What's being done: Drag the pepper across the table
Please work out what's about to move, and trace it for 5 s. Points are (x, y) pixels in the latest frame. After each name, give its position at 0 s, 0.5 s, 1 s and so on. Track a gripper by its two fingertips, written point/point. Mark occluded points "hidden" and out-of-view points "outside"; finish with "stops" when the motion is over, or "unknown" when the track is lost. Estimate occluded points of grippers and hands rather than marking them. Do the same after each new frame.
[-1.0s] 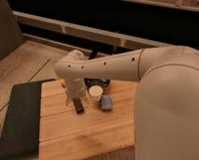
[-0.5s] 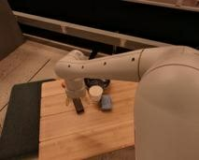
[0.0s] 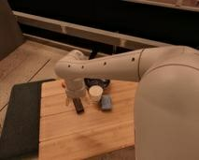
robot's right gripper: (70, 106)/(89, 104) (70, 106)/(89, 104) (70, 106)/(89, 104) (70, 106)/(89, 104) (64, 98)/(82, 93) (55, 91)/(73, 82) (59, 90)/(76, 81) (64, 83)/(77, 71) (61, 81)/(74, 70) (62, 80)/(74, 71) (58, 88)/(68, 76)

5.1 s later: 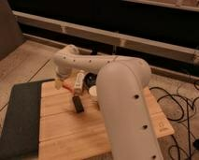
red chili pepper: (68, 87) (68, 87) (68, 87) (68, 87) (68, 87) (66, 88) (65, 87) (59, 89) (50, 90) (40, 91) (35, 92)
robot's right gripper: (58, 89)/(67, 77) (57, 88)/(64, 76) (55, 89)/(62, 78) (59, 91)/(66, 81) (61, 93)/(68, 85) (64, 90)/(65, 88) (61, 86)/(62, 86) (56, 88)/(56, 87) (42, 87)/(43, 86) (31, 93)/(31, 90) (29, 96)/(31, 90)

